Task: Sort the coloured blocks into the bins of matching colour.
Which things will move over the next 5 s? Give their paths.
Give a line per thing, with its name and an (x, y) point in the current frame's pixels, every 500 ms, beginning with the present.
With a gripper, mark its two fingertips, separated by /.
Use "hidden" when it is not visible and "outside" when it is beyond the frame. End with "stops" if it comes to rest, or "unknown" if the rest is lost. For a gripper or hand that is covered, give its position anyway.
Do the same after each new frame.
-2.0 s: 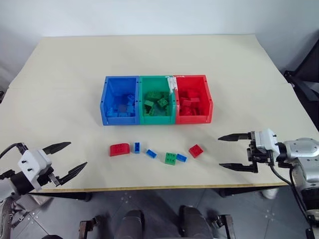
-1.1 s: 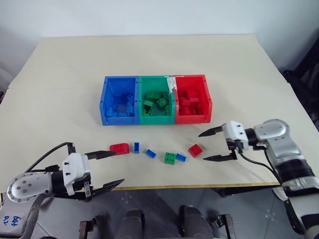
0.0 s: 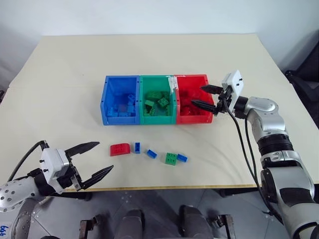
small red square block: (196, 94) (197, 111) (197, 111) (197, 111) (195, 111) hidden (198, 111) (196, 111) (198, 111) (201, 112) hidden
small blue block: (182, 158) (181, 158) (180, 158) (181, 153) (170, 127) (123, 96) (120, 99) (117, 101) (119, 100) (122, 100) (117, 101)
green square block: (171, 159) (170, 159) (169, 159) (171, 159) (169, 159) (169, 159) (170, 159) (169, 159) (170, 158) (173, 157) (162, 91)
left gripper: (100, 143)/(114, 166) (124, 141)/(132, 167) (114, 149)/(124, 175) (105, 150)/(117, 174) (97, 144)/(113, 165) (78, 145)/(100, 161) (100, 141)/(116, 161) (118, 139)/(129, 162) (120, 143)/(129, 167) (113, 151)/(123, 176) (98, 146)/(112, 168)
right gripper: (200, 88)/(191, 102) (227, 128)/(224, 150) (194, 149)/(192, 170) (180, 146)/(177, 160) (172, 124)/(170, 132) (125, 92)/(121, 99) (171, 111)/(167, 129) (200, 133)/(199, 158) (193, 145)/(192, 165) (170, 151)/(168, 163) (164, 84)/(158, 94)

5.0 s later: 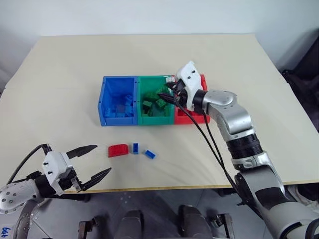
small red square block: hidden (199, 113) (200, 112) (201, 112) (202, 112) (205, 113) (197, 111) (198, 111) (199, 112) stops
small blue block: (117, 101) (120, 100) (122, 100) (123, 100) (125, 100) (128, 99) (118, 101) (120, 100) (121, 100) stops
green square block: (162, 91) (159, 109) (161, 109) (162, 109) (163, 110) (166, 110) (157, 110) (160, 110) (160, 110) stops
small blue block: (150, 154) (152, 154) (153, 154) (155, 153) (159, 147) (119, 91) (115, 102) (119, 103) (120, 103) stops
small blue block: (136, 148) (138, 148) hidden hidden (141, 147) (143, 146) (136, 148) (138, 147) (139, 147) (132, 124) (123, 95)
large red curved block: (118, 150) (120, 150) (121, 149) (123, 148) (124, 148) (126, 147) (119, 150) (121, 149) (122, 148) stops
left gripper: (98, 146)/(112, 168) (92, 143)/(106, 166) (116, 145)/(125, 162) (139, 147)/(144, 159) (161, 142)/(162, 151) (115, 89)/(124, 93) (86, 106)/(103, 118) (92, 124)/(106, 142) (133, 135)/(139, 158) (130, 113)/(138, 129) (120, 90)/(132, 98)
right gripper: (164, 84)/(158, 94) (178, 108)/(172, 130) (188, 122)/(185, 147) (199, 137)/(197, 163) (206, 146)/(205, 174) (205, 122)/(196, 147) (200, 123)/(194, 149) (199, 131)/(197, 157) (204, 143)/(204, 170) (206, 136)/(201, 160) (206, 125)/(196, 147)

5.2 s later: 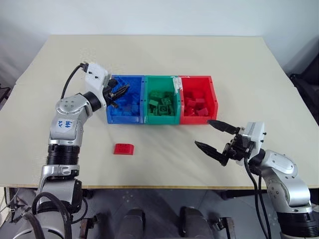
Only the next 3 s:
small blue block: (124, 100) (117, 101) (123, 100) hidden hidden hidden (126, 100)
small blue block: (120, 83) (117, 107) (121, 106) hidden hidden hidden (124, 106)
large red curved block: (124, 149) (119, 151) (123, 149) (137, 134) (154, 115) (185, 93) (198, 102)
left gripper: (117, 81)/(129, 86) (99, 94)/(117, 109) (71, 131)/(87, 149) (99, 125)/(110, 142) (140, 110)/(147, 123) (179, 90)/(188, 101) (193, 82)/(203, 98)
right gripper: (207, 121)/(194, 142) (200, 120)/(191, 144) (191, 136)/(191, 161) (199, 139)/(197, 163) (210, 138)/(204, 161) (230, 133)/(213, 149) (237, 134)/(216, 147)

